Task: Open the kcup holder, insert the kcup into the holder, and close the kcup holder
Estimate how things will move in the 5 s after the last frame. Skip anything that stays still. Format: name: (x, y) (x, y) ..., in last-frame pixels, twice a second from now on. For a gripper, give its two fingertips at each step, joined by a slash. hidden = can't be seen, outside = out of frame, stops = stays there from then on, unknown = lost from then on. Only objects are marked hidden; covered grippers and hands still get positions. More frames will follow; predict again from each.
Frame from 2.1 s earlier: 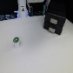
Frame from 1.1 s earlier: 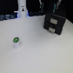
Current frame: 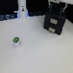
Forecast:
black K-cup holder drawer with silver handle: (55, 20) (55, 20) (55, 20) (55, 20) (55, 20) (54, 22) (54, 23) (53, 25) (53, 27) stops
robot gripper with teal finger pads: (50, 12)/(60, 15) (50, 15)/(60, 18) (50, 18)/(59, 21) (50, 21)/(59, 24) (50, 21)/(58, 23) (50, 23)/(57, 25) (48, 26)/(56, 29) (47, 30)/(56, 33) (46, 32)/(55, 36) (45, 34)/(56, 39) (42, 30)/(53, 39)

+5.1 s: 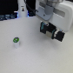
white K-cup with green lid: (16, 42) (16, 42) (16, 42) (16, 42) (16, 42) (16, 42) (16, 42) (16, 42) (20, 38) (27, 29) (38, 19)
robot gripper with teal finger pads: (42, 30)/(52, 38) (37, 27)/(44, 38) (33, 25)/(36, 37) (27, 27)/(29, 39) (21, 31)/(22, 42) (19, 34)/(19, 44) (18, 37)/(18, 46) (17, 40)/(16, 47) (19, 36)/(19, 42) (26, 27)/(28, 33) (36, 16)/(40, 21)

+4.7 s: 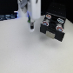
white K-cup with green lid: (32, 25) (42, 15) (51, 11) (57, 12) (58, 13) (56, 17) (55, 18) (54, 19) (54, 20) (53, 22) (53, 23)
robot gripper with teal finger pads: (30, 23)/(32, 29) (40, 12)/(45, 16) (48, 10)/(53, 13) (54, 11)/(60, 14) (55, 12)/(60, 15) (53, 15)/(58, 18) (52, 16)/(58, 20) (51, 17)/(57, 21) (51, 19)/(56, 22) (51, 22)/(56, 25) (50, 20)/(58, 23)

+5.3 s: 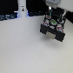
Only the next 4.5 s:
black K-cup holder drawer with silver handle: (53, 27) (53, 27) (53, 27) (53, 27) (53, 27) (53, 27) (53, 27) (54, 26) (54, 23) (55, 20)
robot gripper with teal finger pads: (50, 17)/(60, 22) (48, 16)/(59, 21) (43, 20)/(54, 26) (40, 27)/(53, 34) (42, 33)/(55, 39) (42, 37)/(55, 41) (45, 38)/(57, 40) (48, 35)/(60, 37) (52, 30)/(63, 31) (54, 25)/(63, 26)

